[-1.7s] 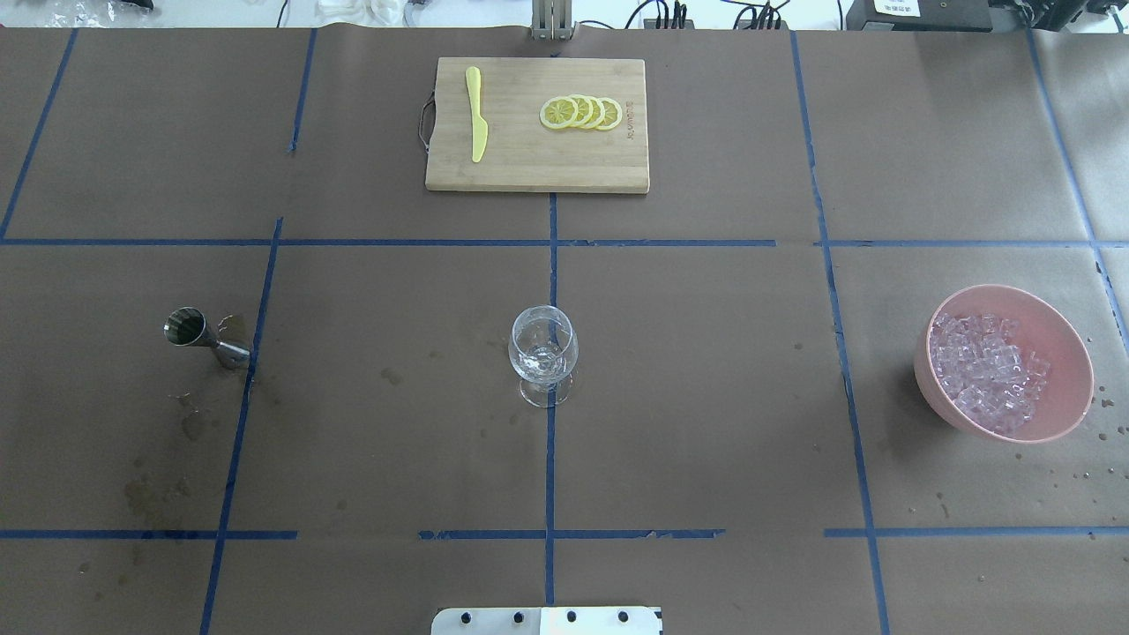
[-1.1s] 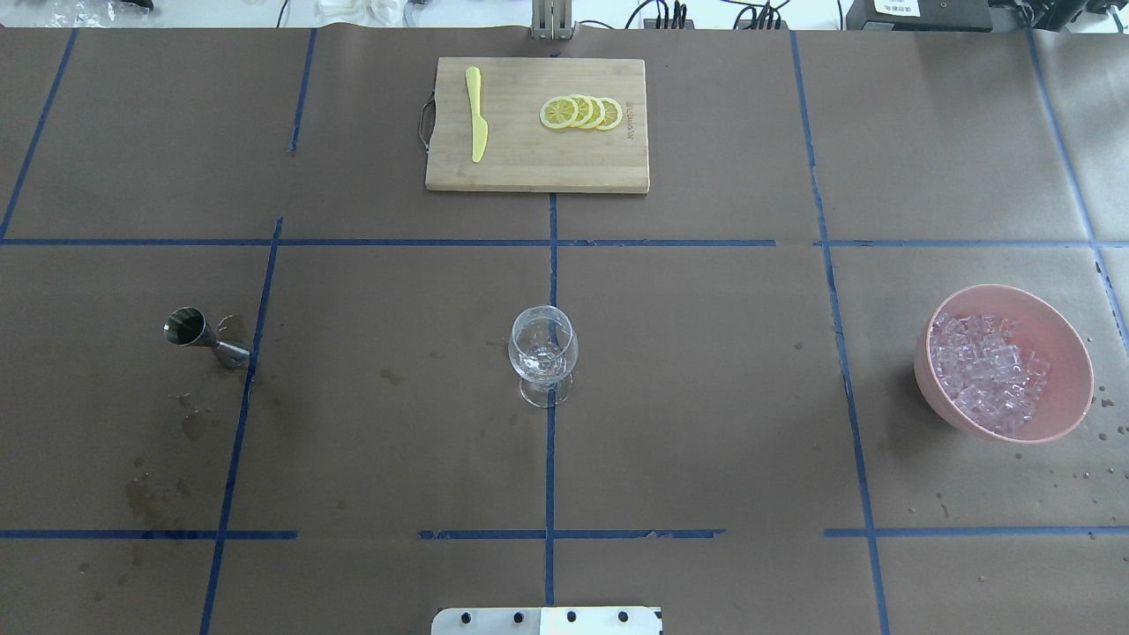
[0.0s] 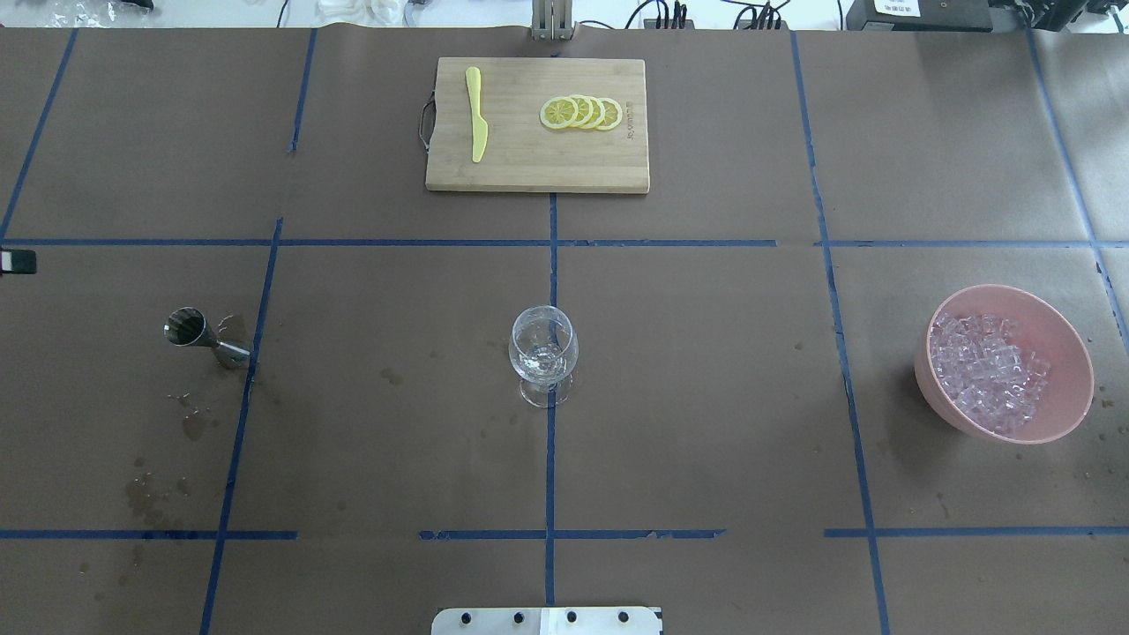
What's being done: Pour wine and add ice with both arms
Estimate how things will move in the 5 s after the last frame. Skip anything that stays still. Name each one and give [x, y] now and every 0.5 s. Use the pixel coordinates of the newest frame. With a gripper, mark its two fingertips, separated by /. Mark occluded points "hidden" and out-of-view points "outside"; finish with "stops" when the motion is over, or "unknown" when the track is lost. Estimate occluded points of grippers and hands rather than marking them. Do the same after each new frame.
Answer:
steel jigger: [206, 339] [206, 339] [206, 339] [206, 339] [206, 339] [206, 339] [206, 339] [204, 328] [200, 310] [206, 269] [229, 228]
robot's left gripper: outside/[31, 264] [53, 342]/[124, 336] [132, 398]/[202, 390] [157, 377]/[226, 371] [173, 355]/[236, 350] [197, 341]/[245, 337] [201, 333]/[231, 331] [205, 332]/[226, 330] [205, 308]/[221, 307] [206, 270]/[223, 270] [230, 225]/[250, 227]
robot's right gripper: outside outside outside outside outside [1115, 212]/outside [1111, 212]/outside [1108, 215]/outside [1105, 218]/outside [1078, 229]/outside [1047, 253]/[1122, 263]

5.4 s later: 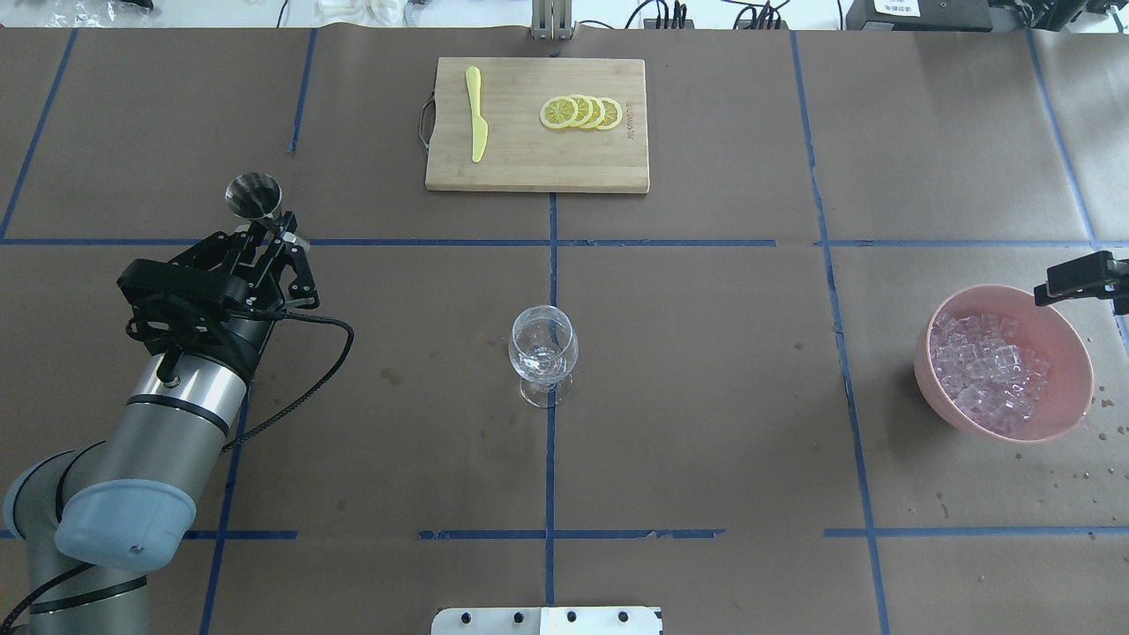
steel jigger: [266, 212] [342, 231] [412, 264] [467, 294] [473, 305] [472, 306] [467, 300] [464, 293] [463, 289] [449, 279] [399, 265]
robot's left gripper: [272, 211]/[292, 215] [343, 230]/[362, 236] [421, 269]/[439, 276] [455, 286]/[473, 296] [461, 288]/[476, 299] [463, 285]/[473, 298] [464, 278]/[470, 291] [460, 271]/[463, 283] [462, 267]/[464, 279] [445, 253]/[452, 266] [389, 240]/[401, 252]
robot's right gripper: [1039, 296]/[1113, 304] [1043, 315]/[1116, 321] [1041, 315]/[1115, 321] [1039, 316]/[1112, 322] [1037, 317]/[1110, 322] [1037, 317]/[1109, 323] [1036, 317]/[1108, 323] [1036, 317]/[1108, 323] [1036, 318]/[1108, 323] [1027, 325]/[1101, 327] [1002, 346]/[1075, 343]

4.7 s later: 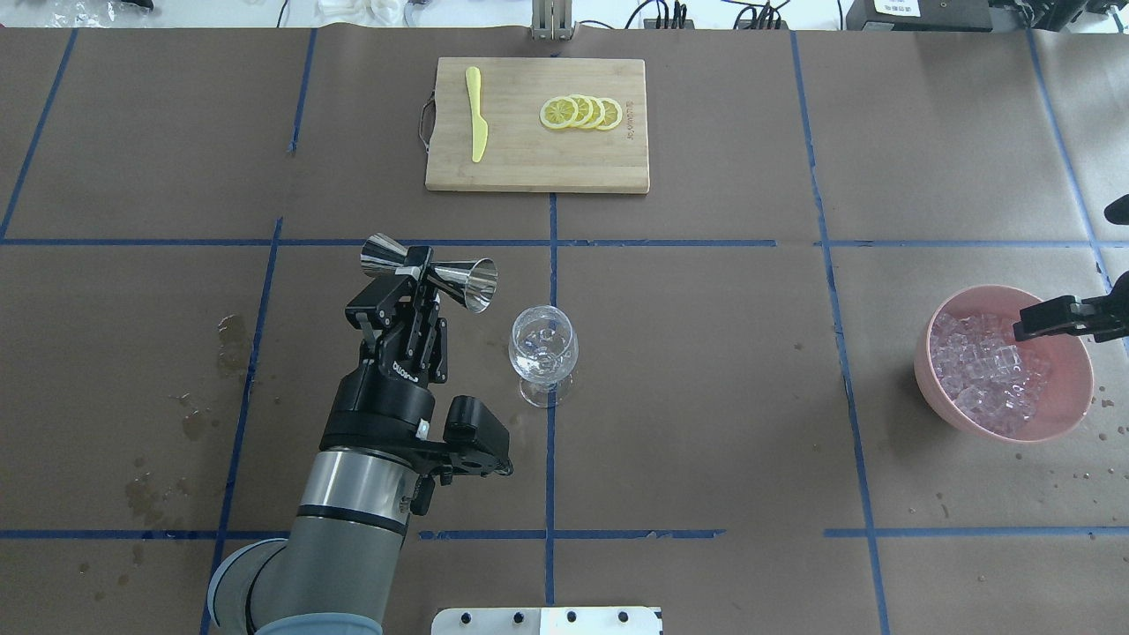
steel jigger: [430, 272] [372, 259] [306, 253] [237, 249] [177, 251] [165, 252] [159, 252] [159, 252] [154, 254] [134, 262] [156, 280]
clear ice cube: [997, 362] [997, 362] [997, 362] [997, 362] [997, 362] [997, 362] [997, 361] [997, 359] [995, 356] [989, 345] [988, 339]
robot's left gripper: [422, 246]/[431, 258] [359, 232]/[373, 244] [298, 225]/[315, 236] [222, 227]/[240, 237] [161, 227]/[181, 237] [146, 228]/[166, 238] [146, 229]/[165, 239] [145, 229]/[165, 239] [140, 233]/[159, 243] [118, 241]/[139, 251] [158, 262]/[178, 272]
robot's right gripper: [1018, 333]/[1092, 333] [990, 354]/[1061, 349] [986, 365]/[1051, 359] [993, 367]/[1035, 363] [981, 358]/[1017, 354] [984, 358]/[1021, 354] [996, 367]/[1032, 364] [999, 366]/[1020, 364] [996, 358]/[1013, 357] [990, 348]/[1007, 346] [989, 345]/[1006, 343]

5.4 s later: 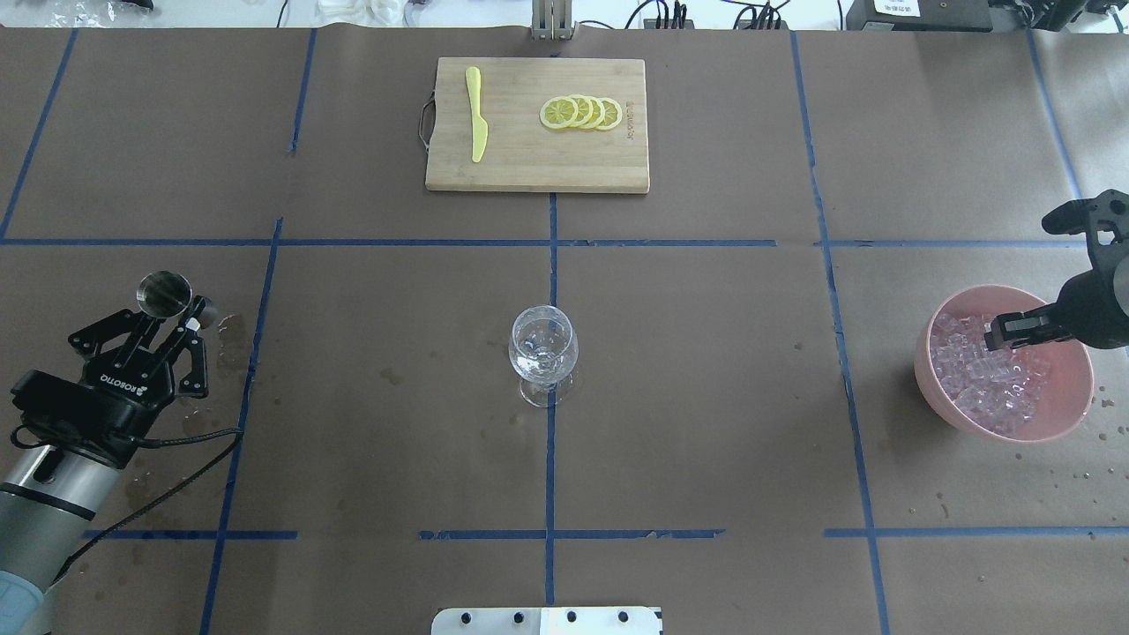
steel jigger: [175, 302] [173, 309] [172, 317] [171, 323] [173, 327] [176, 331] [182, 336] stops
clear ice cube: [990, 335] [988, 331] [986, 326] [983, 319] [973, 297] [933, 264] [906, 248] [893, 241] [872, 234] [850, 226] [818, 215]
robot's left gripper: [182, 290]/[201, 297] [185, 305]/[201, 310] [182, 312]/[197, 315] [182, 317]/[197, 319] [184, 320]/[199, 323] [187, 326]/[202, 328] [189, 329]/[204, 332] [179, 330]/[213, 336] [171, 335]/[223, 346] [163, 351]/[226, 370] [141, 379]/[203, 404]
robot's right gripper: [989, 342]/[1006, 340] [986, 338]/[1003, 336] [985, 336]/[1002, 335] [985, 327]/[1002, 325] [972, 308]/[988, 306] [920, 269]/[937, 268] [902, 261]/[918, 260] [889, 255]/[905, 254] [871, 248]/[887, 248] [847, 242]/[863, 243] [820, 232]/[836, 233]

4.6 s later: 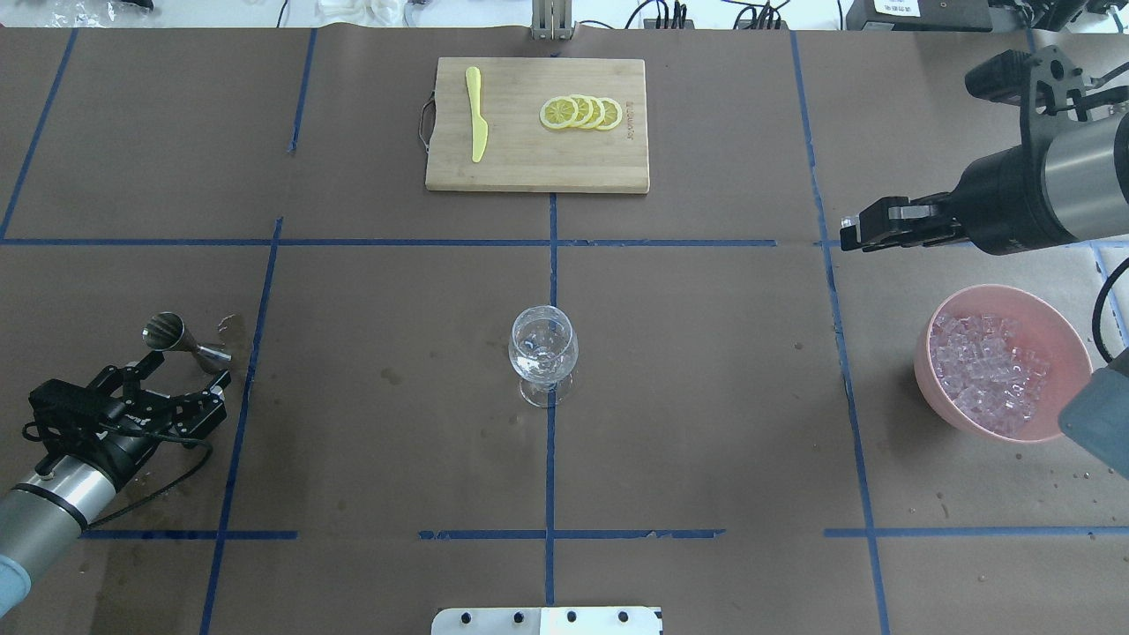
clear ice cube: [847, 224] [812, 213] [731, 226] [643, 243] [561, 286] [535, 320] [532, 335] [535, 342] [538, 347] stops
robot's left gripper: [164, 354]/[227, 374] [127, 388]/[188, 414] [119, 436]/[179, 464] [123, 455]/[188, 481] [142, 437]/[209, 458] [172, 393]/[244, 409] [188, 311]/[265, 328] [200, 239]/[284, 257] [185, 158]/[266, 182] [107, 73]/[185, 94] outside/[49, 69]
robot's right gripper: [843, 240]/[859, 241] [811, 230]/[827, 231] [750, 222]/[768, 223] [644, 246]/[663, 247] [562, 291]/[581, 291] [541, 326]/[560, 325] [536, 332]/[555, 332] [508, 328]/[574, 329] [544, 296]/[629, 301] [681, 237]/[765, 234] [863, 215]/[943, 193]

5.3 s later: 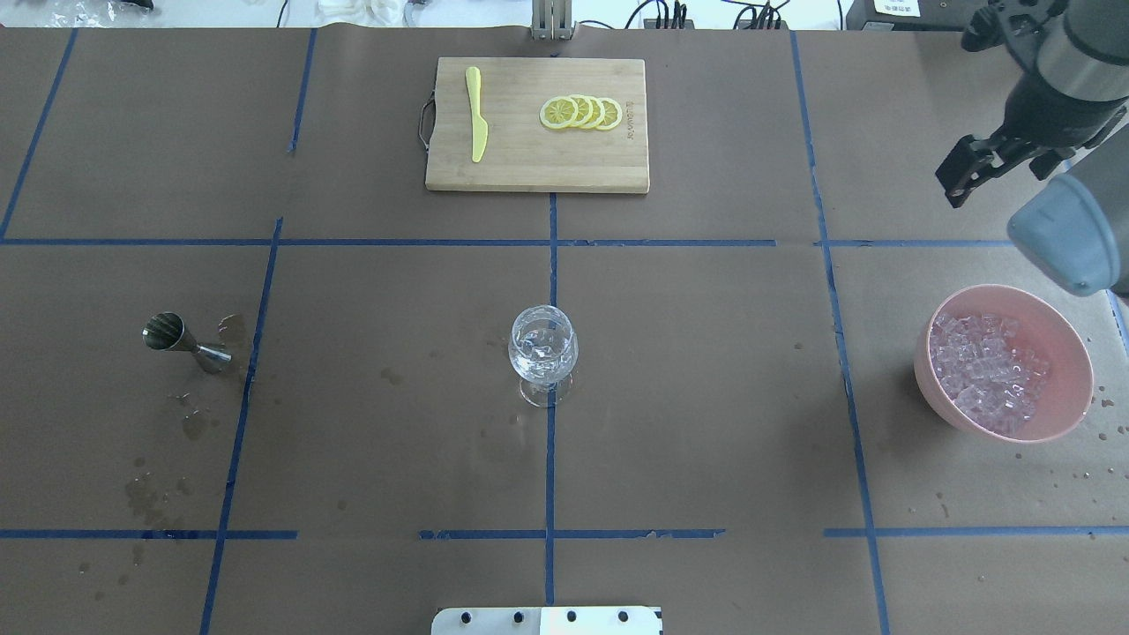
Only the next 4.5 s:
robot's right gripper: [956, 200]/[1035, 174] outside outside outside outside outside outside outside stops

